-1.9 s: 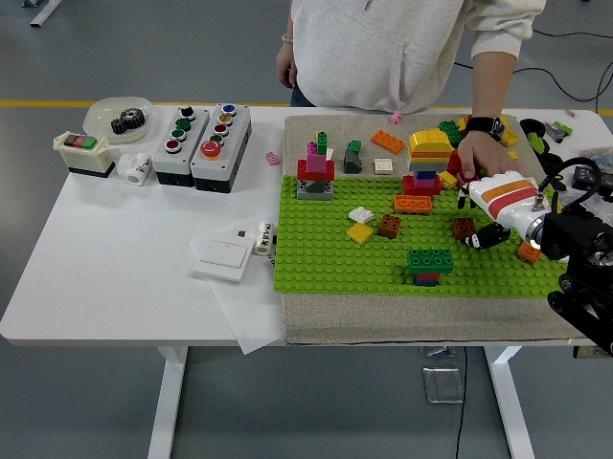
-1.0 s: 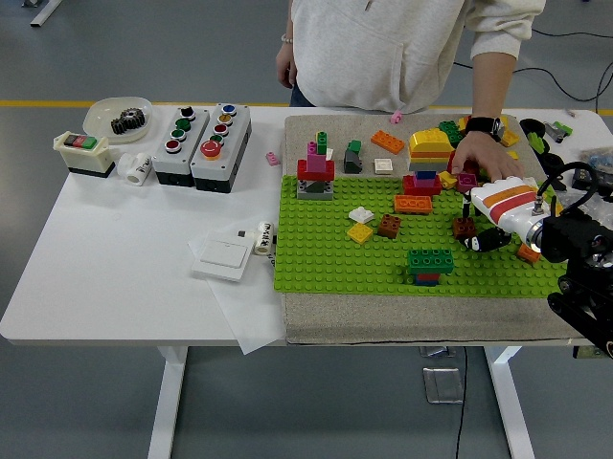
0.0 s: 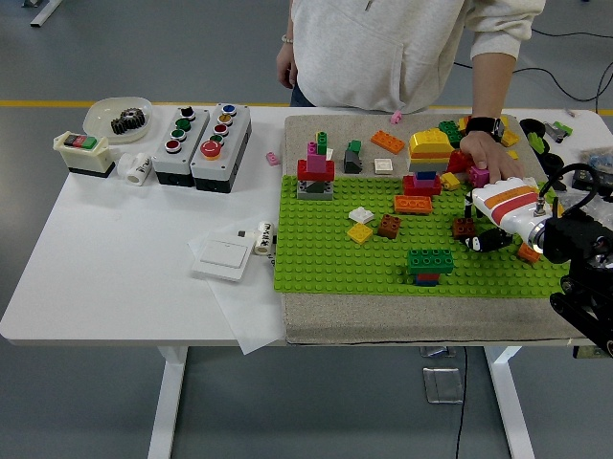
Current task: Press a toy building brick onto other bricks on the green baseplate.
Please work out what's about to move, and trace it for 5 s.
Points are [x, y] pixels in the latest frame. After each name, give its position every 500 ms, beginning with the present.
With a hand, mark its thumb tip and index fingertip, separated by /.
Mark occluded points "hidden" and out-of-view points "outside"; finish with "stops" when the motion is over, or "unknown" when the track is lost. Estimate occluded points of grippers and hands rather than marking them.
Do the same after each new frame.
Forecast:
brown square brick: [464, 228] [461, 226] [458, 220] [454, 206] [446, 221] [441, 242] [434, 253] stops
magenta square brick: [479, 176] [486, 176] [493, 177] [492, 177] [491, 179] stops
white robot hand: [460, 240]/[467, 220] [454, 235]/[464, 214] [452, 229]/[463, 208] [448, 215]/[460, 194] [441, 231]/[451, 210] [438, 254]/[445, 229] [431, 266]/[439, 240] [428, 265]/[434, 239] [428, 261]/[436, 235] stops
human hand on the left: [293, 82]/[290, 87] [293, 82]/[290, 87] [293, 82]/[290, 87] [294, 82]/[290, 87] [295, 81]/[292, 87] [297, 81]/[293, 87] [296, 82]/[292, 88] [295, 83]/[291, 88] [270, 93]/[267, 98] [213, 102]/[204, 104] [185, 104]/[172, 104]
human hand on the right: [478, 167]/[495, 183] [489, 167]/[504, 180] [505, 164]/[512, 177] [484, 168]/[500, 175] [478, 176]/[490, 184] [479, 179]/[488, 188] [475, 182]/[488, 189] [474, 183]/[489, 189] [471, 164]/[494, 173] [422, 133]/[447, 142] [386, 126]/[408, 135]

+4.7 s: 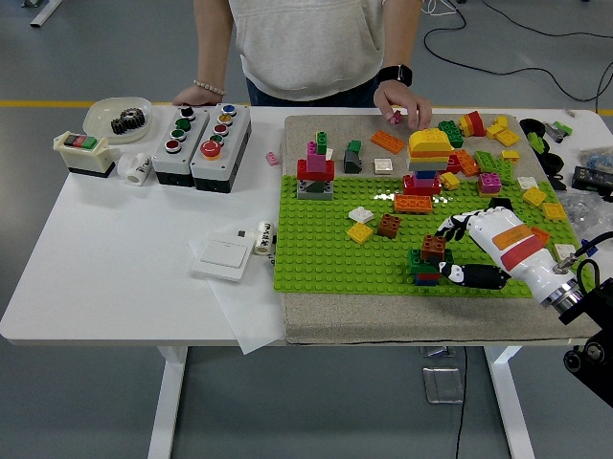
human hand on the right: [391, 120]/[413, 128] [382, 130]/[405, 140] [375, 139]/[399, 150] stops

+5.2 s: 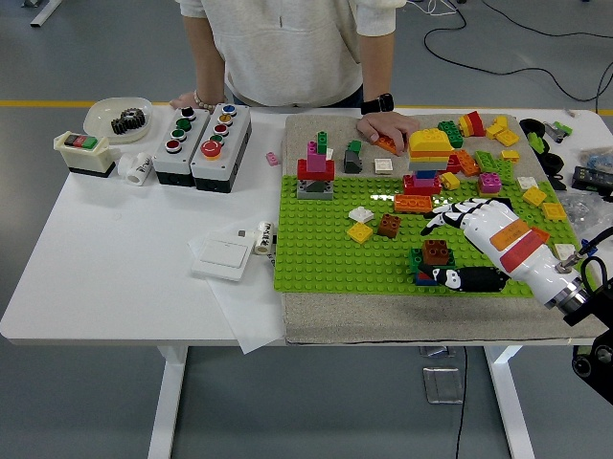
white robot hand: [420, 267]/[421, 234] [419, 266]/[421, 236] [419, 273]/[420, 250] [421, 271]/[424, 246] [424, 271]/[428, 249] [425, 272]/[430, 251] [425, 274]/[429, 253] [424, 277]/[427, 256] [424, 283]/[426, 259] [424, 281]/[425, 259] [423, 269]/[425, 248]

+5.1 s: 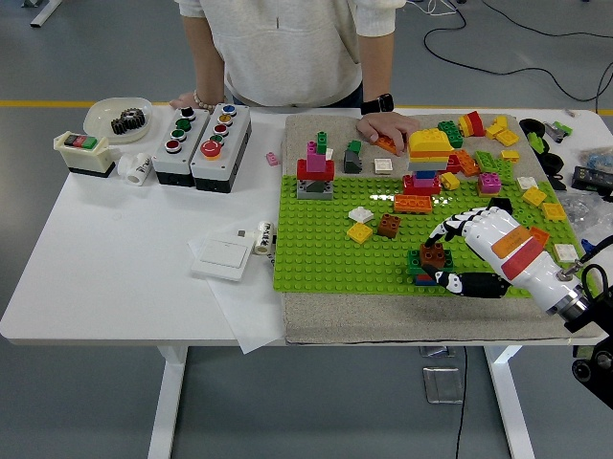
white robot hand: [422, 266]/[425, 246] [400, 235]/[403, 212] [372, 235]/[381, 190] [366, 239]/[379, 200] [368, 240]/[383, 206] [374, 239]/[390, 207] [377, 240]/[395, 212] [375, 238]/[395, 213] [375, 236]/[395, 214] stops
human hand on the left: [185, 105]/[170, 104] [185, 105]/[170, 104] [186, 105]/[171, 104] [205, 89]/[206, 92] [225, 83]/[232, 90] [244, 87]/[251, 95] [246, 83]/[254, 92] [246, 82]/[257, 93] stops
human hand on the right: [375, 139]/[399, 151] [375, 140]/[399, 152] [374, 140]/[399, 152] [389, 118]/[408, 138] [401, 118]/[406, 137] [403, 131]/[396, 151] [397, 127]/[392, 151] stops

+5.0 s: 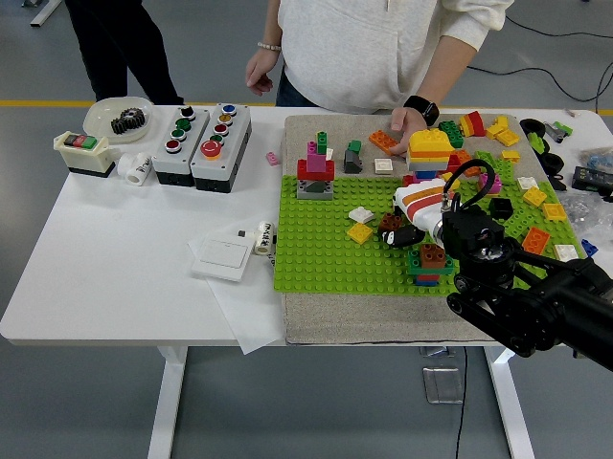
brown square brick: [390, 225] [391, 218] [393, 201] [400, 189] [405, 220] [412, 237] [422, 238] [427, 241] [436, 242] [440, 246] [437, 248]
white robot hand: [378, 233]/[397, 213] [380, 227]/[398, 207] [382, 209]/[401, 190] [390, 197]/[410, 177] [394, 230]/[413, 209] [402, 247]/[418, 225] [413, 250]/[426, 226] [419, 253]/[429, 229] [430, 254]/[438, 230] [434, 257]/[441, 234] [431, 260]/[436, 235]
human hand on the left: [248, 86]/[259, 95] [256, 89]/[262, 96] [217, 79]/[223, 85] [154, 54]/[160, 59] [111, 74]/[117, 82] [43, 102]/[48, 110] [16, 118]/[14, 127] [32, 101]/[27, 108] outside outside outside
human hand on the right: [396, 128]/[392, 151] [395, 129]/[392, 151] [360, 109]/[366, 133] [263, 77]/[267, 89] [250, 81]/[258, 90] [200, 84]/[208, 88] [147, 37]/[151, 44] outside outside outside outside

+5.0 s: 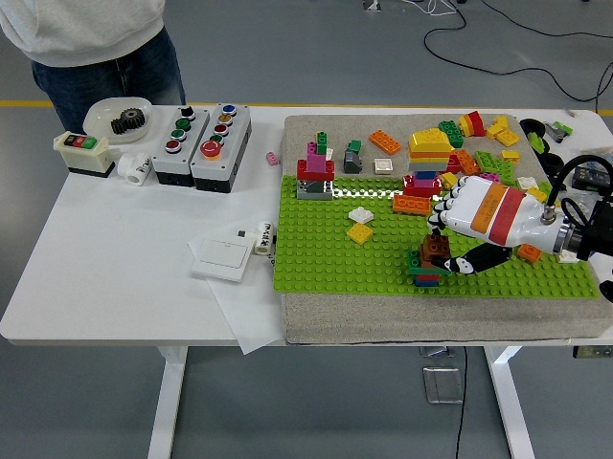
white robot hand: [431, 260]/[436, 235] [432, 257]/[437, 233] [432, 257]/[434, 233] [435, 260]/[434, 233] [436, 260]/[431, 233] [434, 262]/[428, 233] [432, 261]/[422, 231] [429, 260]/[416, 227] [427, 261]/[412, 225] [423, 260]/[409, 223] [420, 259]/[407, 222]

